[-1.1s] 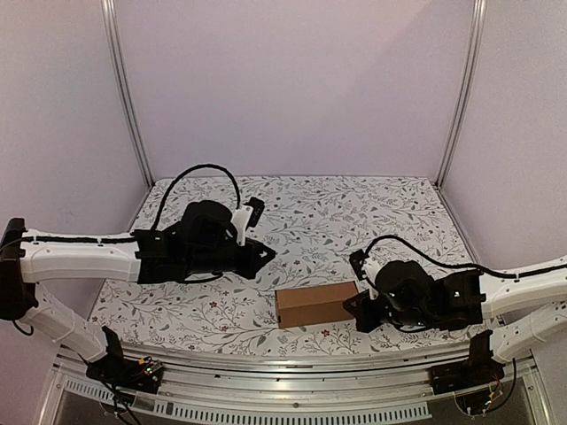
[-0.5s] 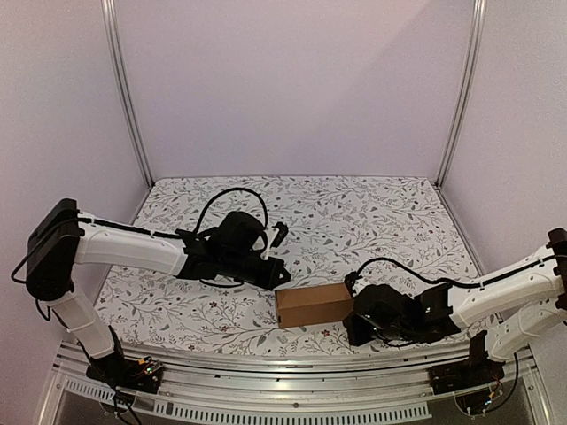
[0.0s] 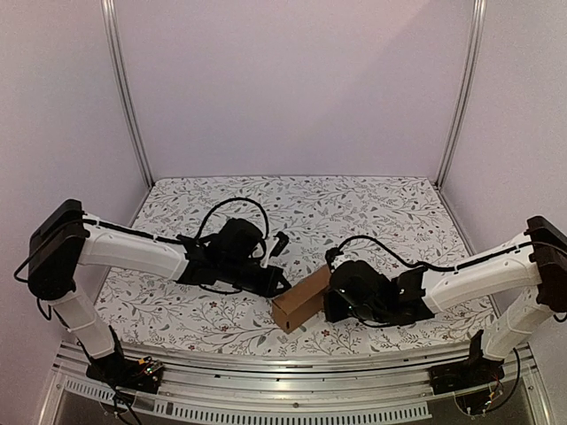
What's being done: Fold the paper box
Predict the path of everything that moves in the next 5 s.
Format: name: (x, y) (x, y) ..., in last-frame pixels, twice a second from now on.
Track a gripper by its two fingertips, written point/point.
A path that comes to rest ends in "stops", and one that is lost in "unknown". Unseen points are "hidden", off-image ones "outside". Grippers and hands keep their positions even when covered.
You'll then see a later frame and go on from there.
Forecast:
brown cardboard box: (304, 297) (291, 292) (283, 289) (283, 288) (282, 285) (281, 283) (296, 287) (307, 290) stops
robot's left gripper: (289, 287)/(289, 287) (272, 293)/(272, 293) (262, 290)/(262, 290) (268, 284)/(269, 284) (270, 283)/(271, 283) (270, 280)/(271, 280) (273, 279)/(273, 279) (256, 261)/(267, 264) (203, 215)/(238, 226) (151, 187)/(185, 190) (142, 224)/(172, 222)
robot's right gripper: (326, 296)/(326, 296) (297, 283)/(297, 283) (312, 279)/(312, 279) (304, 294)/(304, 294) (289, 297)/(289, 297) (295, 295)/(295, 295) (326, 293)/(327, 293) (352, 259)/(366, 255) (369, 234)/(405, 223) (419, 195)/(454, 196) (423, 232)/(456, 235)

